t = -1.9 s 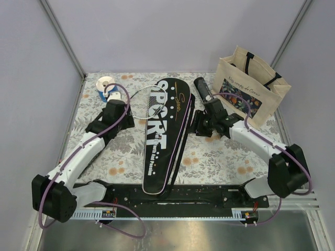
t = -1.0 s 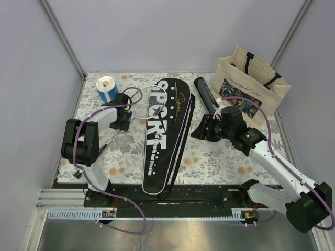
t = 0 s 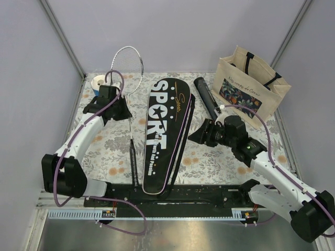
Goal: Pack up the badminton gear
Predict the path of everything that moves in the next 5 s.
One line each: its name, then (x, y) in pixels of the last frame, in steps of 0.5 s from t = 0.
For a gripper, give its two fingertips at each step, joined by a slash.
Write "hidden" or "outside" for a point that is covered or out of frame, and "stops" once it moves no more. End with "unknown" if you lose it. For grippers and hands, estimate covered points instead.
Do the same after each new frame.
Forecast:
white badminton racket: (130, 115) (145, 116) (156, 117) (163, 124) (179, 127) (180, 133) (185, 136) (186, 137) (185, 139) (187, 138) (189, 135)
robot's left gripper: (130, 116)/(131, 116) (150, 115)/(150, 115) (157, 117)/(157, 117) (154, 119)/(165, 115) (161, 135)/(172, 137) (167, 141)/(179, 141) (175, 143)/(185, 141) (177, 140)/(187, 138) (187, 140)/(188, 139) (188, 141)/(188, 141) (186, 142)/(192, 140)
robot's right gripper: (188, 137)/(196, 139) (166, 146)/(174, 146) (162, 148)/(164, 148) (170, 147)/(172, 147) (192, 139)/(194, 140) (189, 150)/(191, 151) (188, 157)/(190, 157) (188, 160)/(191, 160) (187, 161)/(189, 161) (184, 163)/(187, 164) (185, 165)/(186, 165)

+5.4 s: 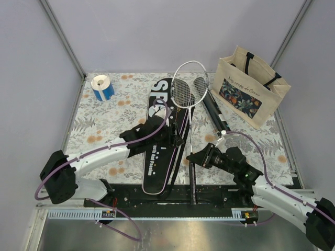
white badminton racket: (191, 132) (203, 127) (204, 129) (203, 132) (201, 142) (198, 145) (193, 150) (189, 155) (181, 154) (177, 147) hidden
robot's left gripper: (172, 141)/(183, 141) (166, 150)/(177, 153) (171, 151)/(174, 153) (169, 145)/(169, 145) (164, 138)/(164, 138) (166, 140)/(166, 140) (168, 140)/(168, 140) (169, 143)/(169, 143) (170, 145)/(170, 145) (171, 148)/(171, 148) (170, 149)/(170, 149)
robot's right gripper: (187, 157)/(188, 158) (194, 153)/(195, 154) (195, 155)/(197, 156) (195, 159)/(196, 159) (195, 165)/(197, 166) (191, 164)/(192, 165) (188, 168)/(189, 169) (184, 174)/(185, 175) (180, 175)/(181, 176) (173, 166)/(175, 167) (166, 154)/(168, 155)

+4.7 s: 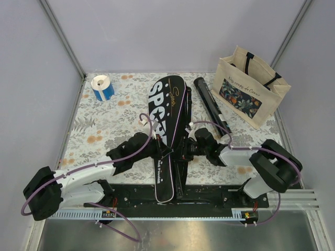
robot's left gripper: (171, 150)/(171, 150) (168, 148)/(168, 148) (169, 147)/(169, 147) (170, 146)/(170, 146) (163, 143)/(175, 143) (145, 142)/(162, 146) (135, 143)/(152, 146) (138, 148)/(155, 151) (138, 151)/(154, 152) (127, 135)/(144, 129) (126, 122)/(141, 113)
robot's right gripper: (169, 157)/(171, 158) (163, 154)/(165, 154) (162, 151)/(163, 152) (163, 152)/(170, 155) (177, 151)/(188, 156) (173, 141)/(186, 145) (168, 144)/(177, 146) (173, 141)/(173, 141) (173, 136)/(173, 136) (176, 124)/(176, 124) (182, 136)/(182, 136)

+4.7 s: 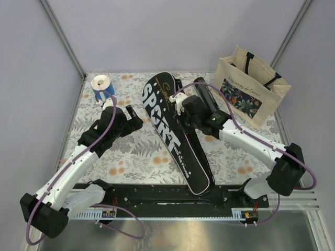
black SPORT racket cover: (176, 133) (171, 144) (167, 150) (165, 153) (165, 153) (166, 152) (175, 137) (179, 123) (176, 119) (173, 137) (172, 142)
robot's left gripper: (125, 129)/(141, 121) (133, 122)/(147, 115) (135, 132)/(146, 127) (135, 142)/(144, 137) (135, 142)/(144, 138) (136, 142)/(145, 137) (130, 112)/(142, 106) (117, 107)/(132, 98) (97, 105)/(109, 90) (93, 132)/(102, 116) (97, 132)/(105, 116)
robot's right gripper: (180, 126)/(180, 126) (177, 142)/(177, 142) (173, 141)/(182, 137) (166, 135)/(176, 132) (165, 137)/(175, 135) (167, 137)/(167, 137) (174, 122)/(174, 122) (181, 110)/(181, 110) (175, 113)/(175, 113) (165, 138)/(165, 138) (163, 142)/(163, 142)

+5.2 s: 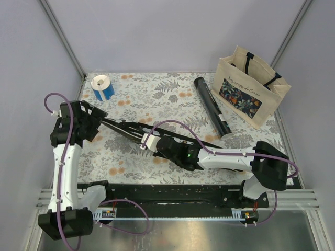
black SPORT racket cover: (172, 144) (172, 146) (173, 147) (173, 148) (173, 150) stops
robot's left gripper: (98, 130)/(106, 114) (103, 133)/(110, 120) (109, 130)/(109, 129) (110, 131)/(110, 130) (111, 132)/(111, 132) (111, 132)/(111, 132) (112, 132)/(112, 132) (112, 134)/(113, 133) (115, 133)/(115, 132) stops
robot's right gripper: (162, 144)/(162, 144) (162, 145)/(162, 145) (152, 150)/(156, 143) (132, 142)/(139, 133) (128, 135)/(134, 126) (125, 148)/(126, 147) (124, 150)/(124, 150) (132, 132)/(135, 129) (128, 134)/(128, 133) (124, 141)/(127, 138) (123, 142)/(126, 140)

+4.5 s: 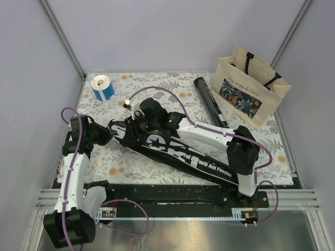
black SPORT racket cover: (173, 152) (173, 152) (173, 152) (173, 152) (175, 153) (177, 154) (174, 150) (168, 145) (162, 141) (157, 138) (157, 137)
robot's left gripper: (116, 132)/(116, 132) (116, 132)/(116, 132) (116, 132)/(116, 132) (116, 132)/(116, 132) (115, 133)/(116, 133) (115, 136)/(116, 135) (110, 136)/(110, 136) (106, 138)/(106, 137) (98, 138)/(98, 138) (91, 138)/(91, 137) (88, 136)/(88, 135)
robot's right gripper: (124, 141)/(127, 138) (124, 143)/(126, 140) (124, 141)/(126, 139) (123, 140)/(126, 138) (124, 139)/(124, 139) (145, 147)/(145, 147) (169, 147)/(169, 147) (187, 145)/(187, 145) (211, 145)/(211, 145) (228, 141)/(228, 141) (233, 138)/(233, 138)

